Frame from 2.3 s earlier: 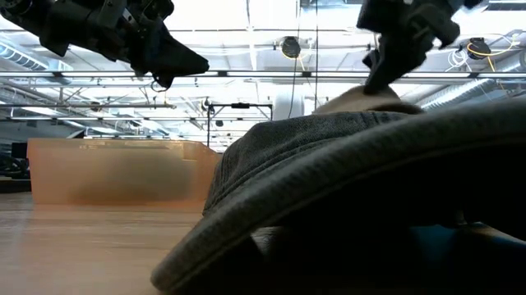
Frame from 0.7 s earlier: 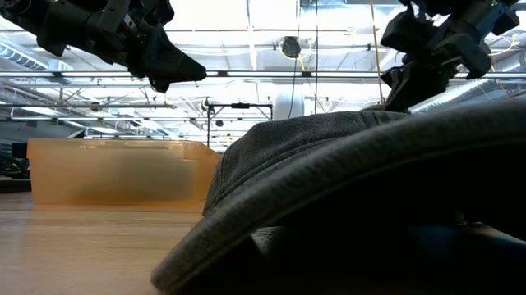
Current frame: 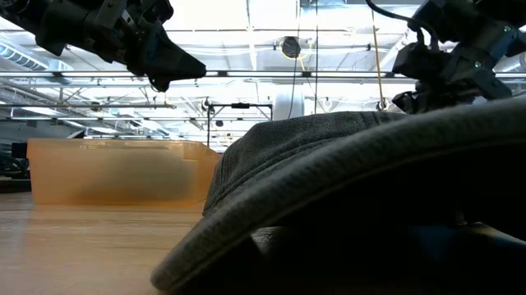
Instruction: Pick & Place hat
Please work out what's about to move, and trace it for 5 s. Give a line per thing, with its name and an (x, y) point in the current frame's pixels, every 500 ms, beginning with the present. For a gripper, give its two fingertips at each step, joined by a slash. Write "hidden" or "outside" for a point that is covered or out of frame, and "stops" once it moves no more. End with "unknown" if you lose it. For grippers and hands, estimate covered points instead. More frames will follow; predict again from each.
robot's right gripper: (399, 142)/(396, 142) (360, 100)/(358, 102) (325, 109)/(326, 112) (355, 145)/(356, 145) (358, 162)/(360, 160) (357, 168)/(359, 167) (359, 169)/(359, 169) (360, 115)/(360, 115) (369, 78)/(368, 79) (380, 82)/(380, 82) (376, 85)/(376, 85)

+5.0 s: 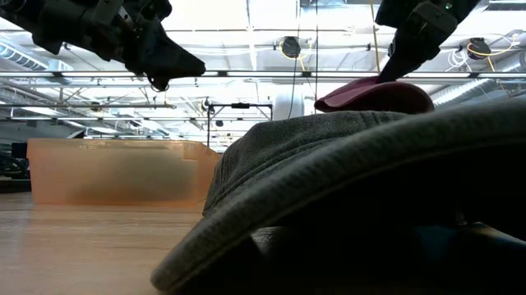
robot's left gripper: (208, 69)/(207, 66) (210, 65)/(209, 63) (208, 72)/(207, 70) (209, 73)/(208, 71) (215, 62)/(216, 60) (197, 77)/(200, 76) (173, 118)/(181, 117) (163, 145)/(168, 146) (151, 159)/(152, 159) (157, 156)/(152, 160) (151, 166)/(144, 169)
robot's right gripper: (376, 85)/(376, 85) (353, 105)/(353, 105) (357, 147)/(357, 147) (360, 165)/(360, 165) (357, 148)/(357, 147) (349, 102)/(349, 105) (346, 80)/(346, 83) (348, 74)/(348, 78) (350, 81)/(349, 84) (351, 83)/(350, 86) (353, 87)/(351, 89)

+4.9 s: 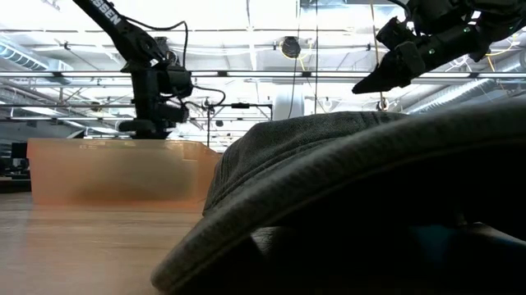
tan cap: hidden hidden hidden (192, 118) (230, 105) (253, 97) (252, 98) (252, 98) (286, 100) (344, 103) (401, 107)
robot's left gripper: (157, 163)/(151, 166) (153, 167)/(150, 168) (151, 154)/(151, 154) (180, 106)/(180, 106) (221, 87)/(221, 87) (237, 78)/(237, 78) (244, 71)/(244, 71) (242, 73)/(242, 73) (244, 73)/(243, 72) (244, 20)/(241, 10) (228, 41)/(227, 36)
robot's right gripper: (353, 87)/(351, 89) (353, 87)/(351, 89) (353, 87)/(351, 89) (342, 62)/(341, 67) (302, 9)/(297, 20) (253, 39)/(253, 51) (251, 59)/(252, 69) (256, 70)/(256, 76) (269, 71)/(269, 71) (342, 59)/(342, 59) (397, 74)/(397, 74)

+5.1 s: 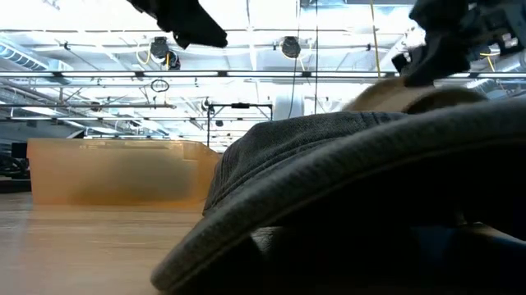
tan cap: (413, 107) (408, 120) hidden hidden hidden hidden hidden hidden hidden hidden hidden
robot's left gripper: (229, 45)/(229, 40) (229, 60)/(229, 56) (229, 67)/(229, 62) (230, 66)/(230, 62) (230, 66)/(230, 62) (232, 63)/(232, 59) stops
robot's right gripper: (402, 86)/(402, 86) (399, 102)/(399, 102) (409, 133)/(406, 133) (408, 130)/(397, 132) (371, 74)/(366, 82) (359, 94)/(356, 97) (351, 138)/(349, 139) (356, 153)/(355, 154) (347, 91)/(345, 96) (386, 105)/(383, 110) (416, 103)/(411, 108)

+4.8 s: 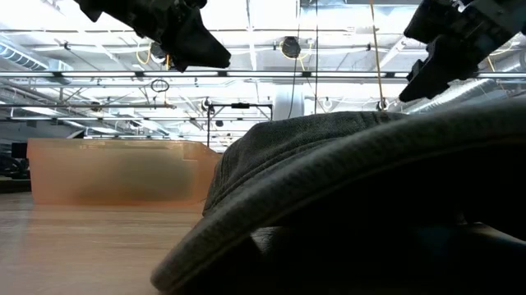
robot's left gripper: (231, 64)/(232, 58) (231, 62)/(232, 56) (232, 63)/(232, 57) (230, 65)/(229, 59) (230, 65)/(229, 59) (228, 54)/(225, 46) outside outside outside (281, 26)/outside (293, 120)/(288, 91)
robot's right gripper: (403, 94)/(399, 99) (424, 97)/(417, 103) (426, 137)/(420, 139) (431, 178)/(425, 176) (423, 141)/(416, 141) (409, 104)/(404, 107) (380, 66)/(377, 71) (377, 69)/(374, 75) (391, 65)/(387, 72) (407, 76)/(401, 83) (402, 77)/(397, 83)

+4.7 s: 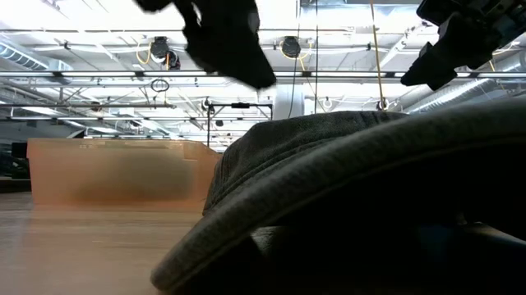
grey denim cap: (362, 203) (362, 203) (354, 197) (316, 134) (216, 53) (142, 75) (147, 102) (152, 130) (155, 142) stops
robot's left gripper: (278, 84)/(257, 23) (290, 132)/(285, 111) (294, 162)/(289, 154) (274, 128)/(273, 127) (146, 24)/(145, 24) (104, 73)/(104, 73) (127, 117)/(125, 117) (118, 134)/(118, 134) (138, 140)/(125, 143) (142, 145)/(122, 152) (190, 91)/(180, 96)
robot's right gripper: (406, 76)/(401, 82) (403, 79)/(398, 85) (406, 91)/(402, 97) (406, 86)/(401, 91) stops

